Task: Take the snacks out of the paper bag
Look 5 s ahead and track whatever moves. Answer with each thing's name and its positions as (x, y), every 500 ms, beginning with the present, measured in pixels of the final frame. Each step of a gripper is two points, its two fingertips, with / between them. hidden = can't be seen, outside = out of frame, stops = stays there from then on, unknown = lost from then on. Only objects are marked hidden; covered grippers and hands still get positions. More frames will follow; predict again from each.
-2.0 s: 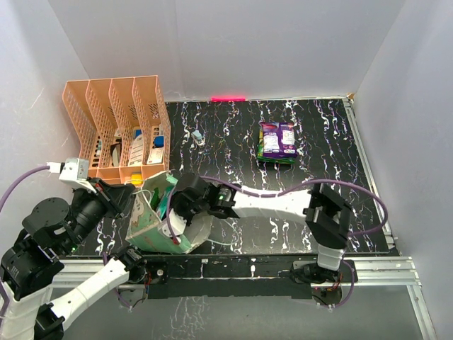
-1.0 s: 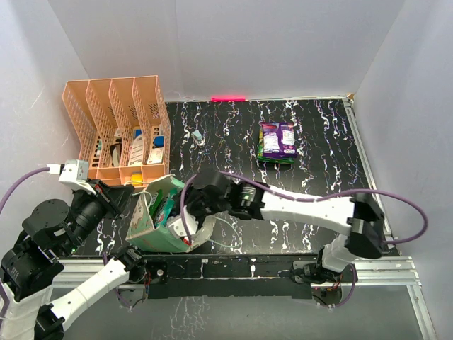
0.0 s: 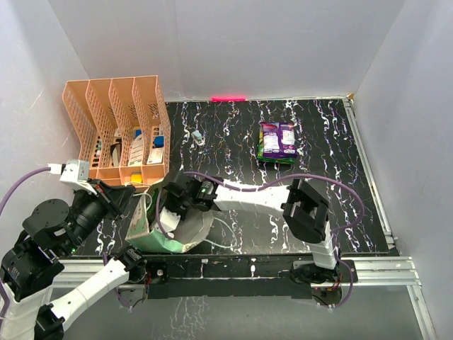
teal snack packet: hidden (168, 215) (189, 175) (233, 130) (257, 122) (265, 118) (269, 125) (273, 128) (279, 130) stops
green and yellow snack packet: (151, 205) (157, 209) stops
robot's right gripper: (169, 198)/(167, 197) (176, 191)/(175, 189) (205, 166)/(206, 164) (258, 123)/(260, 123) (259, 119)/(260, 120) (269, 108)/(270, 108) (267, 127)/(268, 127) (272, 135)/(274, 136) (279, 141)/(281, 143) (276, 149)/(283, 155) (243, 182)/(257, 179)

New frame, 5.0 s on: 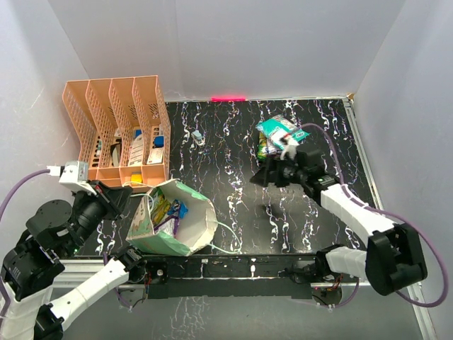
green patterned paper bag: (171, 220) (172, 220) (180, 220) (218, 208) (213, 197) (205, 177) (208, 181) (210, 183) (210, 183) (211, 186) (215, 191)
purple snack packet: (168, 222) (169, 221) (177, 220) (218, 211) (221, 199) (204, 174) (204, 179) (206, 181) (206, 181) hidden (208, 193)
green and yellow snack packet: (160, 209) (161, 208) (171, 208) (213, 194) (212, 183) (210, 163) hidden (214, 172) (214, 172) (214, 172) hidden
small blue candy packet: (180, 210) (182, 210) (188, 209) (232, 204) (230, 200) (223, 181) (223, 182) (225, 182) hidden hidden hidden
robot's left gripper: (130, 186)/(131, 186) (134, 185)/(135, 185) (151, 180)/(152, 180) (191, 160)/(192, 160) (196, 126)/(196, 126) (199, 113)/(200, 113) (203, 158)/(203, 158) (210, 157)/(210, 157) (212, 157)/(212, 157) (214, 158)/(214, 158) (206, 158)/(207, 158)
robot's right gripper: (250, 179)/(264, 179) (193, 208)/(203, 188) (201, 181)/(202, 179) (238, 186)/(240, 185) (230, 177)/(231, 176) (223, 162)/(225, 161) (232, 199)/(242, 191) (214, 233)/(214, 209) (213, 198)/(213, 182) (211, 192)/(211, 180) (208, 188)/(208, 186)

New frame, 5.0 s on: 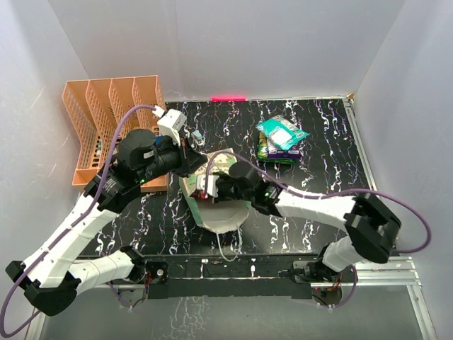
green patterned paper bag: (215, 191) (211, 191) (212, 193) (212, 193) (212, 193) (212, 193) (211, 193) (210, 193) (210, 194) (211, 196) (215, 203)
purple snack packet: (208, 193) (235, 189) (282, 179) (309, 182) (307, 203) stops
green and yellow snack packet: hidden (210, 183) (215, 188) (215, 188) (215, 188) (215, 188) (215, 188) (215, 188) (214, 189) (214, 190) (214, 205)
small red candy packet: hidden hidden (200, 195) (200, 195) (200, 195) (200, 195) (200, 195) (200, 195) (200, 195) (200, 196) (203, 203)
robot's left gripper: (206, 159)/(206, 159) (202, 153)/(203, 153) (199, 155)/(199, 155) (198, 156)/(198, 156) (197, 156)/(198, 156) stops
robot's right gripper: (206, 187)/(206, 185) (221, 194)/(222, 192) (290, 170)/(292, 169) (321, 179)/(323, 178) (277, 190)/(297, 177) (267, 189)/(283, 168) (235, 218)/(235, 195) (217, 214)/(214, 195) (216, 199)/(213, 183) (210, 190)/(210, 188) (218, 204)/(218, 202)

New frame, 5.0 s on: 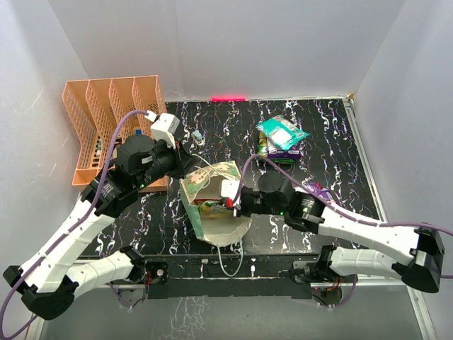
green patterned paper bag: (215, 203) (213, 204) (213, 204) (213, 203) (211, 206) (209, 208) (209, 210) (213, 207) (213, 205) (211, 200) (207, 197)
green and yellow snack packet: (214, 205) (259, 174) (292, 173) (320, 177) (305, 179) (292, 181) stops
robot's left gripper: (196, 158)/(196, 158) (194, 157)/(194, 157) (194, 157)/(194, 158) (191, 157)/(191, 157) (190, 158)/(191, 158) (199, 159)/(199, 159) (208, 169)/(208, 169) (210, 166)/(210, 166) (208, 164)/(208, 164) (207, 165)/(207, 165) (204, 174)/(204, 174)
robot's right gripper: (218, 204)/(218, 202) (276, 159)/(277, 157) (316, 172)/(317, 171) (323, 173)/(325, 172) (272, 196)/(285, 180) (235, 211)/(235, 193) (211, 232)/(209, 219) (222, 218)/(221, 211) (216, 212)/(223, 200) (214, 207)/(228, 193) (215, 203)/(222, 196)

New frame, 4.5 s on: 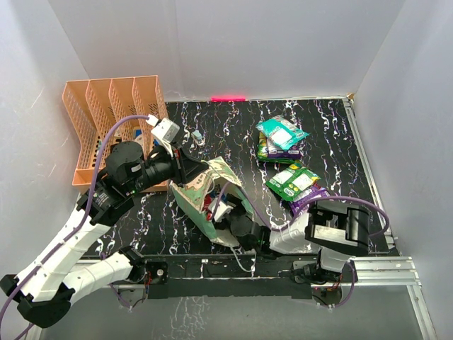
green patterned paper bag: (212, 200) (207, 197) (203, 198) (199, 201) (197, 203) (196, 204) (195, 203) (191, 208) stops
small blue candy packet: (217, 198) hidden hidden hidden (203, 201) hidden hidden hidden (203, 218) (235, 187) hidden
small red candy packet: (208, 205) hidden hidden hidden hidden hidden hidden hidden (190, 217) stops
robot's left gripper: (207, 165)/(207, 165) (204, 173)/(204, 173) (197, 178)/(197, 178) (188, 181)/(188, 181) (188, 182)/(188, 182) (186, 183)/(187, 183) (184, 185)/(185, 185) (183, 183)/(183, 183) (183, 179)/(184, 179) (180, 176)/(181, 176) (179, 176)/(179, 176)
robot's right gripper: (214, 208)/(228, 194) (215, 204)/(223, 195) (212, 201)/(213, 200) (214, 210)/(215, 208) (203, 213)/(208, 205) (189, 203)/(200, 190) (191, 202)/(200, 192) (195, 208)/(197, 206) (206, 225)/(207, 222) (241, 212)/(242, 209) (270, 164)/(272, 163)

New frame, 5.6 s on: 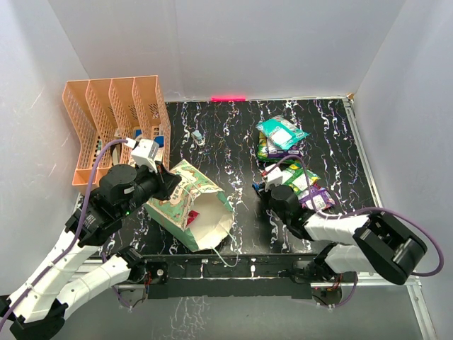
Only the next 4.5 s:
green patterned paper bag: (189, 206) (189, 206) (188, 207) (185, 207) (182, 207) (183, 204) (186, 203) (184, 209) (180, 210) (178, 208)
small red candy packet: (190, 217) (190, 217) (189, 217) (186, 217) (184, 217) hidden hidden (183, 210) hidden hidden
robot's left gripper: (179, 177)/(179, 177) (180, 177)/(180, 177) (177, 178)/(177, 178) (173, 181)/(173, 181) (174, 182)/(175, 182) (176, 182)/(176, 182) (172, 182)/(172, 182) (170, 184)/(170, 184) (173, 186)/(173, 186) (179, 186)/(179, 186)
robot's right gripper: (260, 190)/(264, 189) (249, 199)/(261, 188) (218, 246)/(220, 230) (192, 231)/(193, 217) (182, 230)/(185, 209) (177, 216)/(181, 208) (183, 206)/(184, 205) (193, 217)/(194, 215) (172, 216)/(181, 203) (159, 211)/(175, 194)

